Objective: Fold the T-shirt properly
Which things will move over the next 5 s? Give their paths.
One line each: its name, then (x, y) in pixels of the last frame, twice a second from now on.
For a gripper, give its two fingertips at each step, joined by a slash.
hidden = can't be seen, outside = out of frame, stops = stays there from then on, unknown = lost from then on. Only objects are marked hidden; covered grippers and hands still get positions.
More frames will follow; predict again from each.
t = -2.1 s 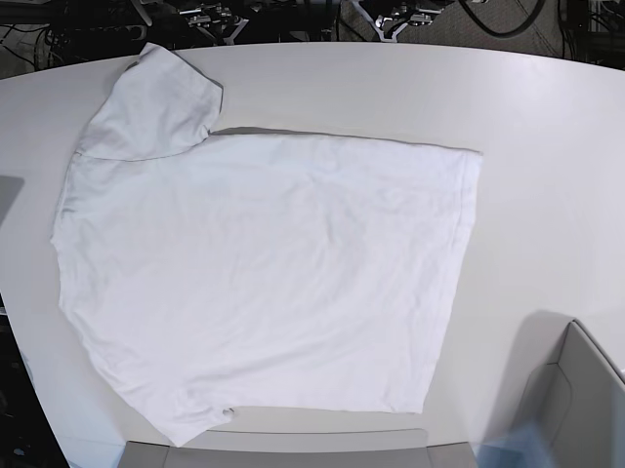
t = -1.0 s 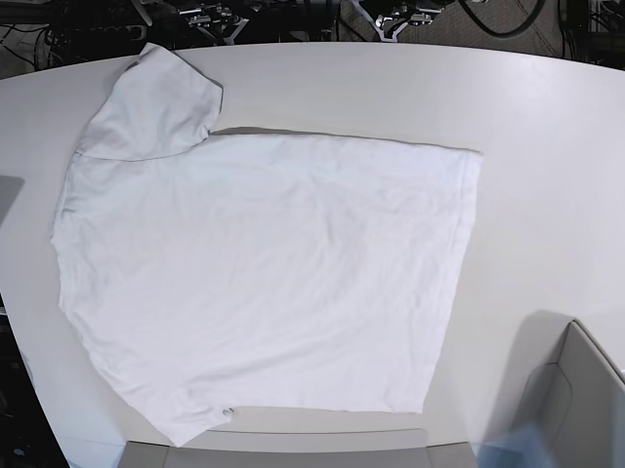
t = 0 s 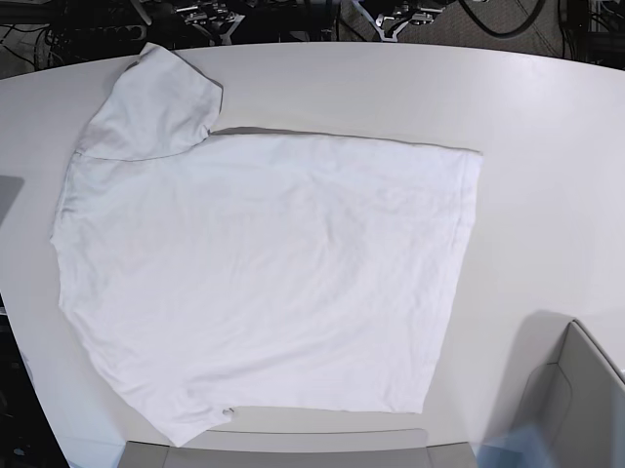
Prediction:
robot's left gripper: outside outside (363, 3)/(363, 3) (362, 13)/(362, 13) (367, 26)/(367, 26) (402, 8)/(401, 8) outside (518, 28)/(517, 28) (543, 138)/(542, 138) (485, 203)/(485, 203) (450, 270)/(445, 268)
robot's right gripper: (220, 14)/(220, 14) (218, 28)/(218, 28) (221, 7)/(221, 7) (209, 3)/(209, 3) outside outside outside outside (191, 61)/(190, 61) (190, 96)/(190, 96) (186, 117)/(185, 117)

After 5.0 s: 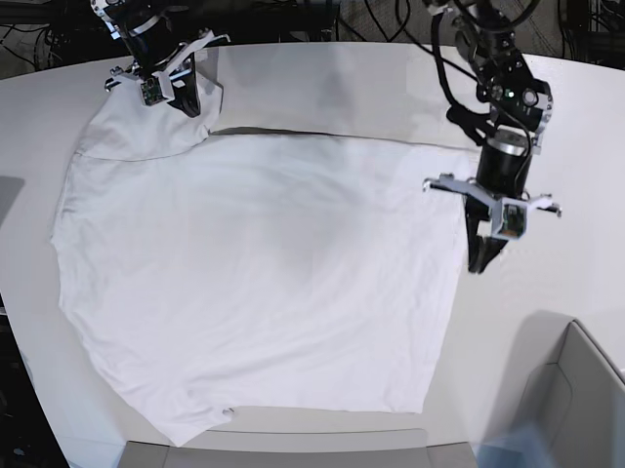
robot's left gripper: (450, 270)/(445, 268) (451, 362)/(449, 361) (460, 411)/(458, 411) (411, 386)/(403, 385) (399, 270)/(391, 268) (400, 257)/(392, 255) (427, 218)/(420, 216) (459, 165)/(454, 166) (477, 164)/(472, 166) (447, 166)/(442, 167) (443, 161)/(443, 161)
robot's right gripper: (186, 117)/(185, 117) (189, 124)/(189, 124) (175, 118)/(166, 119) (109, 126)/(95, 123) (108, 90)/(96, 85) (108, 94)/(98, 87) (144, 97)/(135, 90) (145, 101)/(136, 95) (142, 102)/(133, 96) (146, 101)/(135, 96) (152, 101)/(148, 99)

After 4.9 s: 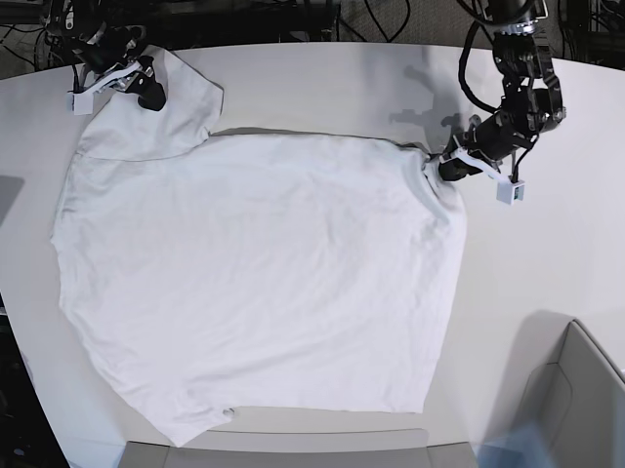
robot's left gripper: (438, 160)/(437, 161) (486, 148)/(486, 149) (483, 175)/(479, 176) (471, 185)/(461, 189) (469, 191)/(460, 195) (468, 182)/(458, 184) (473, 178)/(462, 178) (458, 171)/(448, 172) (438, 162)/(429, 162) (436, 166)/(426, 165) (408, 164)/(407, 164)
robot's right gripper: (155, 103)/(145, 98) (135, 119)/(134, 119) stops

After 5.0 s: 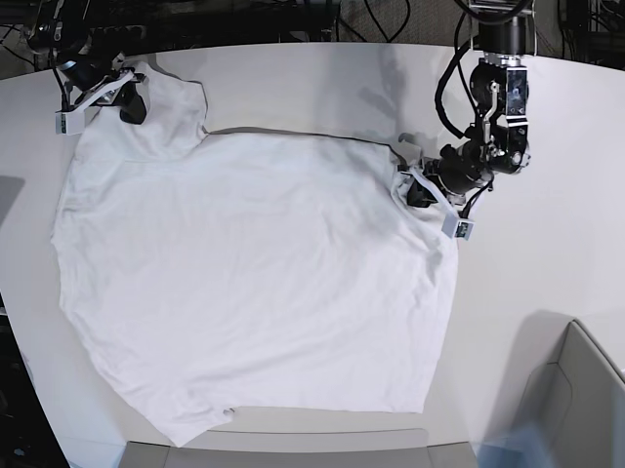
white T-shirt: (243, 262) (257, 257) (279, 240) (293, 224) stops
robot's left gripper: (408, 164)/(407, 164) (474, 161)/(473, 161) (508, 123)/(507, 123) (543, 109)/(543, 109) (539, 138)/(538, 138) (514, 129)/(505, 127) (484, 109)/(475, 109) (483, 97)/(472, 97) (483, 91)/(472, 90) (455, 75)/(445, 76) (444, 72)/(436, 74)
robot's right gripper: (135, 118)/(134, 118) (127, 124)/(126, 124) (108, 127)/(107, 127) (99, 129)/(98, 129) (121, 155)/(120, 155) (134, 156)/(133, 156) (136, 155)/(134, 155) (131, 155)/(130, 156) stops

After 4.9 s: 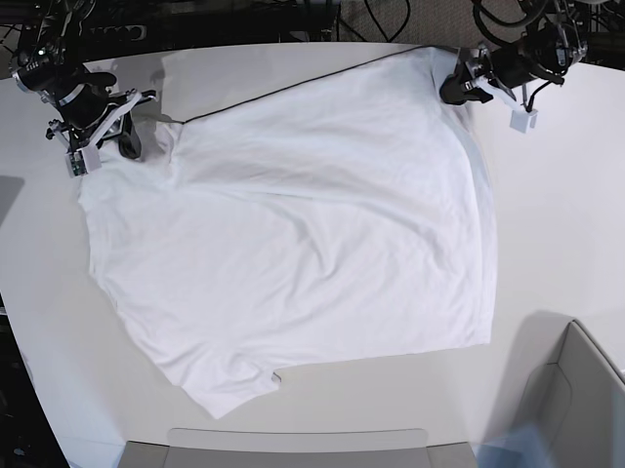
white T-shirt: (296, 226) (296, 226) (295, 241) (294, 256) (294, 265) (291, 272) (292, 276) (293, 278) (292, 283) (291, 283) (293, 266)
robot's left gripper: (444, 72)/(436, 74) (444, 81)/(443, 81) (503, 108)/(502, 108) (503, 158)/(502, 159) (495, 199)/(494, 200) (494, 225)/(493, 226) (495, 242)/(494, 242) (488, 245)/(487, 245) (492, 258)/(491, 258) (515, 258)/(513, 261) (436, 256)/(436, 256)
robot's right gripper: (129, 153)/(128, 153) (129, 154)/(127, 154) (129, 158)/(128, 158) (126, 201)/(125, 201) (140, 225)/(139, 225) (149, 249)/(148, 249) (155, 276)/(153, 276) (162, 284)/(161, 284) (159, 294)/(151, 293) (155, 317)/(134, 319) (139, 258)/(139, 258)

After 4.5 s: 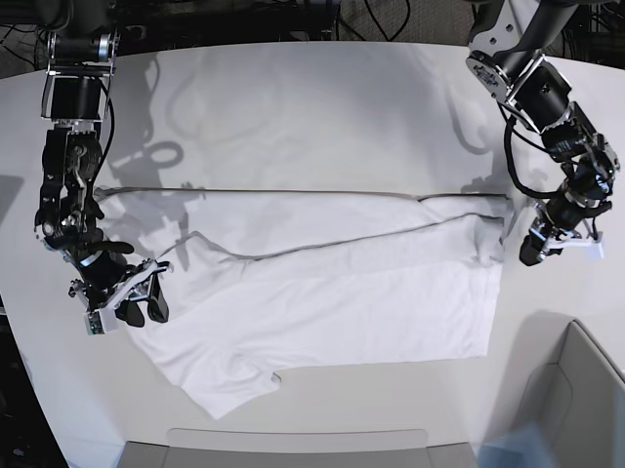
white T-shirt: (291, 283) (293, 266) (296, 248) (298, 231) (313, 179) (316, 176) (316, 174) (316, 170) stops
robot's left gripper: (515, 258)/(513, 261) (436, 256)/(436, 256) (450, 196)/(449, 196) (467, 118)/(467, 118) (491, 69)/(490, 69) (522, 138)/(522, 138) (521, 153)/(521, 153) (516, 151)/(515, 151) (512, 150)/(512, 150) (506, 149)/(506, 149) (527, 212)/(514, 213)
robot's right gripper: (155, 317)/(134, 319) (139, 258)/(139, 258) (140, 218)/(139, 218) (146, 159)/(146, 159) (124, 145)/(124, 145) (132, 262)/(132, 262) (166, 254)/(165, 254) (152, 264)/(138, 268) (168, 301)/(147, 304) (191, 285)/(170, 287) (225, 287)/(205, 293)

